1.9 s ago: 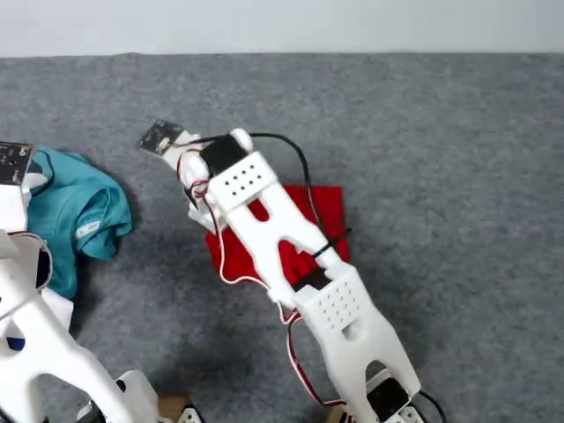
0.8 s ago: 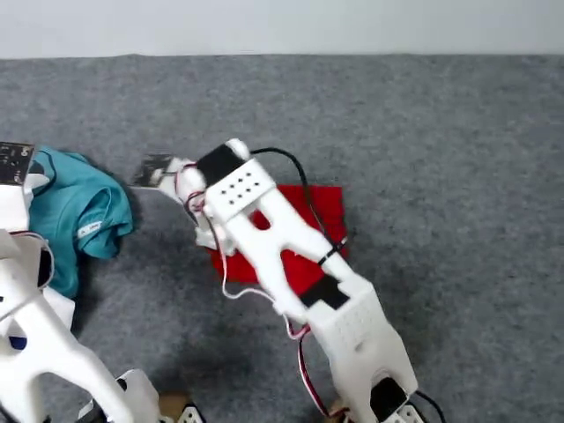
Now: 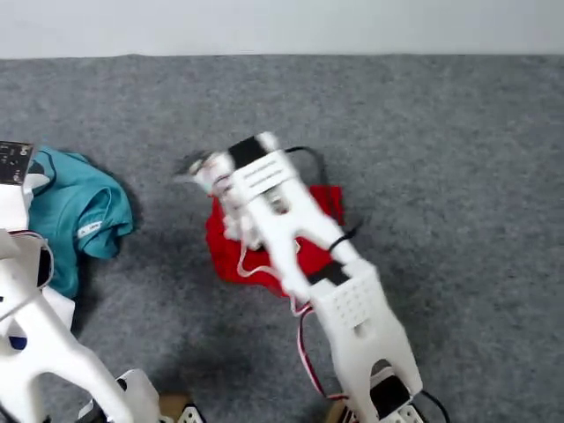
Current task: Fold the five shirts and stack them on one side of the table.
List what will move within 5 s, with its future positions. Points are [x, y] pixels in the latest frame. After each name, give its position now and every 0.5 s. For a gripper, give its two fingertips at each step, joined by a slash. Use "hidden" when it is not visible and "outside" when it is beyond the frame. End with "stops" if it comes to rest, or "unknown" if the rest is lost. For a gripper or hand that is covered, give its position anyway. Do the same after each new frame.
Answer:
right gripper: [268, 249]/[273, 244] [284, 214]/[289, 210] [240, 235]/[244, 231] [244, 246]/[249, 241] [262, 244]/[268, 240] [281, 222]/[286, 217] [274, 272]/[279, 267] [249, 284]/[254, 279] [227, 257]/[232, 252] [263, 223]/[272, 218] [296, 236]/[319, 230]

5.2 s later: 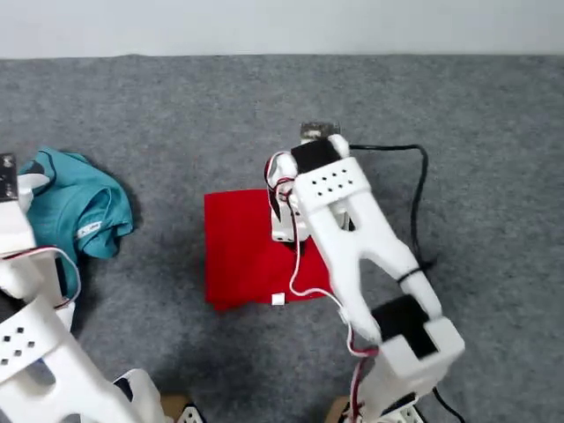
red shirt: [275, 246] [276, 243] [276, 241] [308, 231] [360, 214] [390, 203] [390, 203] [391, 202] [394, 199] [424, 207] [468, 231]
right gripper: [300, 253]/[331, 247] [303, 251]/[343, 253] [304, 247]/[338, 251] [348, 225]/[362, 224] [408, 199]/[422, 192] [432, 181]/[451, 174] [408, 176]/[432, 184] [385, 191]/[409, 203] [395, 197]/[409, 203] [445, 201]/[453, 203] [489, 224]/[496, 225]

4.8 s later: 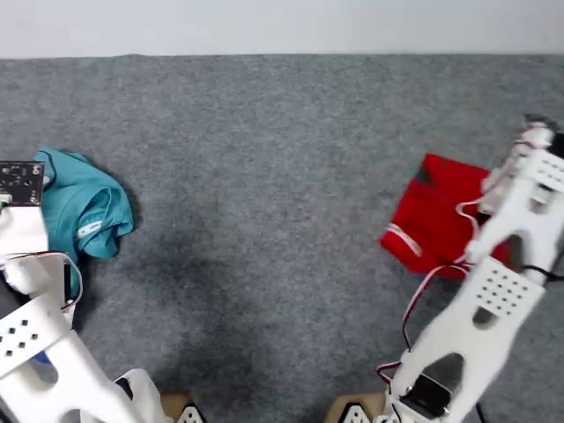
red shirt: [461, 227] [479, 236] [497, 246] [511, 253] [509, 254] stops
right gripper: [486, 219]/[493, 220] [493, 231]/[501, 232] [500, 244]/[508, 243] [501, 253]/[510, 251] [476, 253]/[488, 252] [459, 259]/[470, 258] [476, 244]/[484, 244] [497, 241]/[504, 241] [482, 241]/[489, 241] [486, 233]/[493, 233] [474, 231]/[482, 231]

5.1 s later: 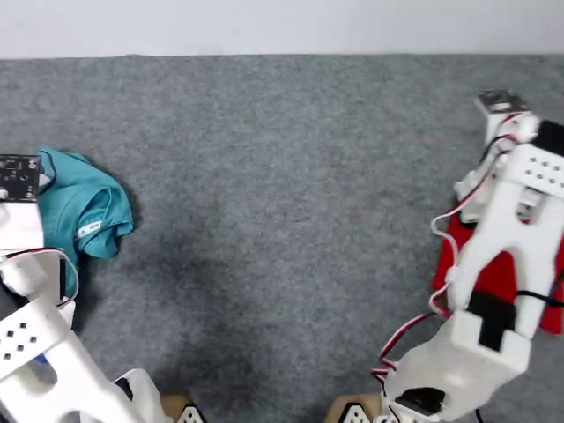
white printed shirt: [21, 261] [20, 260] [14, 250] [39, 218] [118, 172] [279, 181] [239, 211] [199, 242] [183, 254] stops
left gripper: [55, 279]/[46, 279] [42, 284]/[19, 275] [20, 273]/[5, 262] [26, 212]/[22, 208] [84, 100]/[75, 97] [222, 102]/[214, 93] [147, 179]/[138, 174] [72, 256]/[62, 254] [39, 287]/[29, 287] [33, 289]/[24, 289] [28, 290]/[19, 290]
right gripper: [471, 231]/[478, 231] [422, 266]/[429, 266] [414, 284]/[421, 284] [415, 284]/[422, 284] [416, 286]/[423, 286] [409, 293]/[416, 292] [343, 282]/[351, 278] [277, 272]/[286, 264] [234, 268]/[242, 258] [206, 268]/[212, 257] [178, 269]/[182, 256]

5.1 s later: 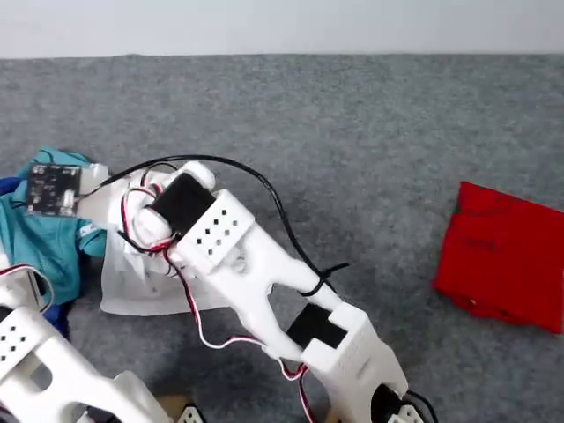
white printed shirt: [183, 254] [183, 254] [183, 254] [179, 252] [160, 246] [156, 247] [154, 249] [148, 245] [114, 227] [110, 245] [112, 249]
left gripper: [26, 291]/[18, 291] [101, 262]/[89, 258] [165, 239]/[151, 230] [159, 230]/[152, 225] [62, 213]/[55, 209] [97, 210]/[85, 203] [144, 205]/[127, 194] [106, 183]/[99, 179] [35, 185]/[28, 181] [23, 247]/[16, 244] [35, 262]/[28, 259]
right gripper: [173, 269]/[176, 256] [244, 223]/[250, 213] [311, 190]/[319, 182] [353, 202]/[361, 194] [364, 201]/[372, 193] [364, 205]/[372, 197] [363, 211]/[371, 204] [363, 211]/[371, 204] [335, 223]/[344, 213] [254, 240]/[264, 226] [197, 244]/[204, 220]

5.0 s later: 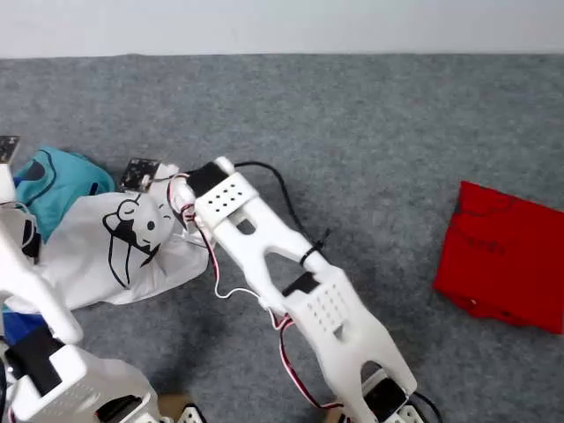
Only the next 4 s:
white printed shirt: [112, 249] [113, 249] [125, 238] [162, 195] [197, 137] [203, 103] [205, 113] [237, 146] [252, 168]
left gripper: [35, 262]/[28, 259] [36, 263]/[29, 260] [42, 246]/[35, 243] [49, 185]/[42, 183] [36, 101]/[28, 99] [12, 40]/[4, 37] outside [107, 59]/[98, 56] [168, 109]/[144, 103]
right gripper: [197, 244]/[204, 220] [200, 233]/[203, 227] [224, 200]/[227, 194] [297, 123]/[301, 116] [387, 62]/[391, 55] [430, 40]/[435, 33] [460, 41]/[466, 34] [408, 97]/[414, 90] [391, 137]/[397, 130]

